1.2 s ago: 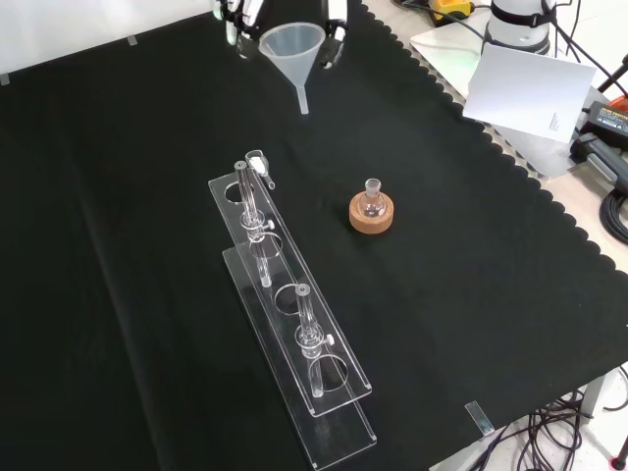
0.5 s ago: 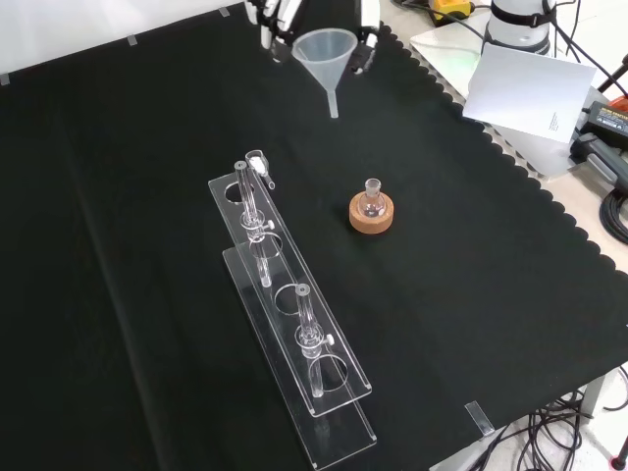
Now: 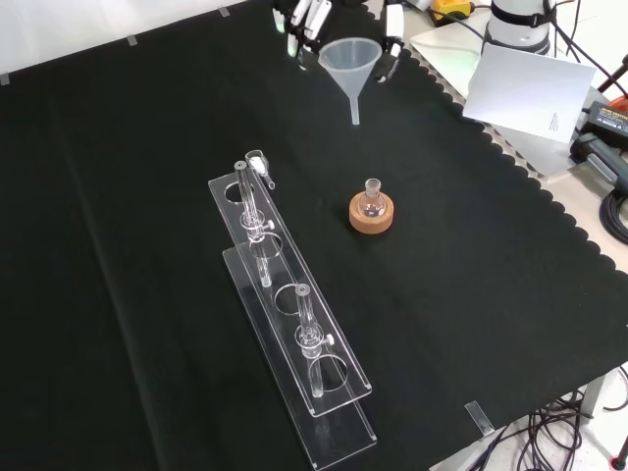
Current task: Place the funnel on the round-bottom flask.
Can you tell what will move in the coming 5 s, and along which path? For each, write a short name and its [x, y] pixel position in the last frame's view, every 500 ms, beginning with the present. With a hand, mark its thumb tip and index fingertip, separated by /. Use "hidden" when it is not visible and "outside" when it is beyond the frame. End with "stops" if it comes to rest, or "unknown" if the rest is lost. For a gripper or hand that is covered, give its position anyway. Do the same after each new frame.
translucent plastic funnel: [350, 69] [355, 91] [354, 111] [362, 120] [374, 125] [376, 136] [373, 140] [367, 151] [367, 156] [368, 162] [370, 164]
white and black robot hand: [380, 80]/[309, 67] [381, 103]/[317, 89] [379, 124]/[319, 109] [387, 132]/[328, 119] [400, 137]/[340, 126] [401, 148]/[342, 138] [397, 152]/[338, 143] [391, 162]/[333, 155] [391, 167]/[333, 160] [391, 172]/[334, 164] [393, 174]/[336, 166]

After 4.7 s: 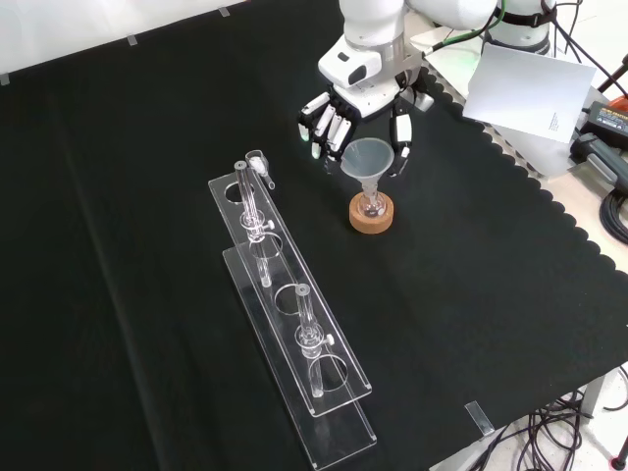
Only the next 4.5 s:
translucent plastic funnel: [368, 164] [371, 164] [374, 164] [380, 169] [380, 167] [380, 163] [377, 162] stops
white and black robot hand: [391, 174]/[335, 166] [395, 175]/[338, 166] [398, 175]/[341, 166] [403, 183]/[346, 177] [403, 182]/[347, 176] [403, 177]/[346, 172] [403, 174]/[343, 169] [406, 175]/[336, 168] [419, 165]/[330, 154] [426, 145]/[327, 132]

